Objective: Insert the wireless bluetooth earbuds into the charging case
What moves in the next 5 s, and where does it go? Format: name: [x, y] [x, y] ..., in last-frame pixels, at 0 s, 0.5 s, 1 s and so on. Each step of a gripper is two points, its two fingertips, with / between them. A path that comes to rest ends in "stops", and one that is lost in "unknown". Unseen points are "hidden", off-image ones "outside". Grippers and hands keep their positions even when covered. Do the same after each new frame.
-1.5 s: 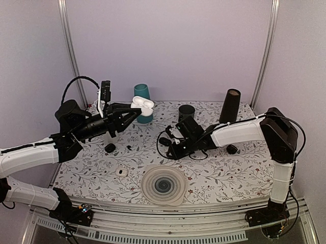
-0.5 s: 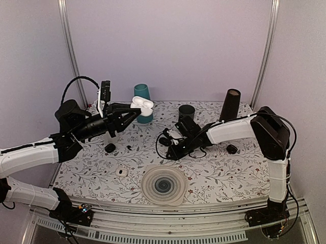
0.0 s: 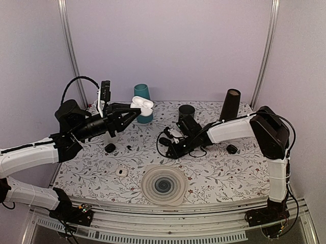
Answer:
white charging case: [142, 106] [142, 106] [142, 107] [142, 107] [142, 107] [142, 107] [143, 108] [149, 114] [155, 121] [158, 125] [161, 126]
white earbud: hidden hidden [172, 150] [172, 150] [172, 150] [172, 150] [173, 150] [179, 135] [185, 115] [172, 115] [162, 118]
robot's left gripper: [139, 107]/[140, 110] [139, 107]/[139, 110] [139, 108]/[140, 110] [139, 108]/[140, 110] [139, 108]/[140, 110] [138, 108]/[139, 110] [139, 109]/[140, 111] [144, 115]/[145, 118] [151, 122]/[150, 126] [154, 125]/[153, 128] [158, 126]/[157, 129]
robot's right gripper: [168, 155]/[171, 154] [168, 153]/[171, 151] [170, 151]/[173, 150] [169, 151]/[173, 149] [170, 149]/[174, 148] [170, 149]/[173, 149] [172, 149]/[172, 149] [178, 131]/[179, 131] [188, 111]/[188, 111] [173, 109]/[174, 109] [160, 120]/[161, 119]

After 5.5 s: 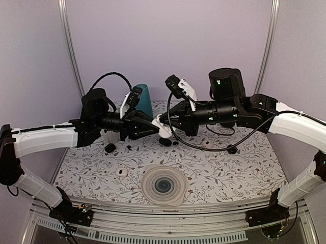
white charging case: [163, 127] [163, 127] [162, 125] [160, 122] [160, 122] [159, 121] [159, 120] [158, 119] [155, 116] [149, 111] [146, 109]
white earbud: [160, 120] [159, 119] [158, 118] [156, 114] [156, 114] [155, 113] [154, 112] [154, 112] [151, 113] [145, 108] [142, 107]
robot's left gripper: [160, 127]/[158, 130] [160, 127]/[159, 130] [159, 126]/[158, 129] [158, 122]/[157, 125] [157, 122]/[157, 125] [157, 121]/[156, 124] [156, 120]/[156, 123] [156, 120]/[155, 123] [151, 116]/[151, 118] [146, 112]/[147, 115] [143, 111]/[144, 113]
robot's right gripper: [160, 120]/[161, 119] [158, 122]/[159, 121] [158, 121]/[160, 117] [157, 119]/[159, 116] [158, 116]/[159, 115] [157, 116]/[158, 115] [156, 114]/[156, 113] [160, 106]/[163, 102] [182, 104]/[190, 99] [185, 134]/[190, 132] [175, 158]/[179, 156]

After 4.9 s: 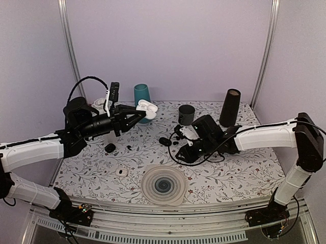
robot's right gripper: [177, 156]/[181, 154] [171, 159]/[175, 157] [171, 158]/[174, 157] [168, 157]/[172, 156] [169, 159]/[173, 158] [173, 157]/[177, 156] [180, 156]/[185, 155] [181, 153]/[186, 152] [183, 151]/[188, 150] [185, 152]/[189, 152] [183, 155]/[187, 154]

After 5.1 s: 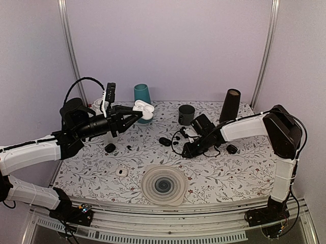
white charging case: [144, 110] [144, 110] [144, 111] [146, 114] [150, 116] [153, 119] [154, 118] [154, 116] [153, 116] [154, 118] [156, 119]
white earbud: [139, 107] [139, 107] [139, 108] [141, 112] [145, 114] [148, 116] [150, 115] [149, 113] [149, 113] [149, 115] [151, 116]
white earbud: [183, 157] [183, 157] [182, 150] [180, 131] [171, 126] [162, 122] [158, 120] [157, 119] [157, 118] [157, 120] [158, 121]
robot's left gripper: [140, 111]/[141, 113] [140, 111]/[141, 113] [140, 110]/[141, 113] [144, 118]/[144, 121] [148, 122]/[147, 125] [151, 121]/[149, 124] [153, 121]/[151, 124] [152, 117]/[151, 120] [151, 116]/[150, 120] [152, 119]/[150, 123] [153, 119]/[152, 123]
robot's right gripper: [183, 155]/[187, 154] [182, 156]/[183, 156] [182, 151]/[183, 151] [183, 126]/[184, 126] [176, 115]/[176, 114] [163, 121]/[163, 120] [159, 123]/[160, 122] [159, 122]/[161, 118] [160, 120]/[165, 112] [160, 120]/[170, 104] [155, 131]/[160, 118]

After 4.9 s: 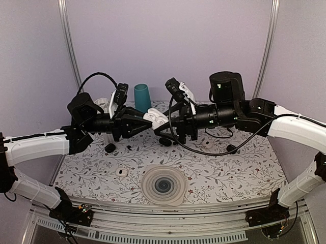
white charging case: [156, 119] [155, 119] [154, 119] [154, 120] [154, 120] [157, 123] [169, 126] [198, 139] [221, 150] [236, 156] [240, 157]
robot's left gripper: [153, 120]/[152, 123] [153, 118]/[153, 121] [153, 118]/[152, 122] [153, 119]/[152, 122] [153, 118]/[152, 122] [154, 115]/[152, 123] [149, 104]/[151, 118] [145, 101]/[152, 111] stops
robot's right gripper: [155, 132]/[160, 118] [158, 124]/[163, 113] [158, 123]/[161, 118] [158, 124]/[160, 120] [156, 127]/[157, 123] [156, 128]/[157, 124] [169, 129]/[170, 127] [198, 141]/[200, 141] [221, 150]/[223, 151] [233, 160]/[236, 162] [238, 158]/[240, 160]

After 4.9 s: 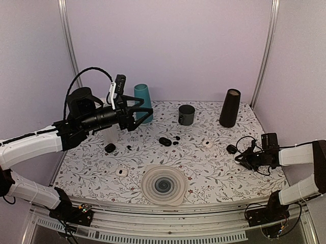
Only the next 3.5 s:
white charging case: [239, 158] [246, 152] [246, 150] stops
robot's left gripper: [144, 101]/[152, 111] [144, 101]/[152, 111] [144, 101]/[152, 111] [144, 101]/[152, 111] [144, 102]/[152, 112] [142, 105]/[152, 114] [140, 111]/[152, 118] [137, 112]/[150, 119]
robot's right gripper: [237, 158]/[239, 161] [244, 150]/[246, 153] [242, 147]/[247, 152] [243, 145]/[252, 153] [241, 137]/[254, 146] [223, 123]/[236, 127] [190, 114]/[205, 111] [191, 109]/[207, 106]

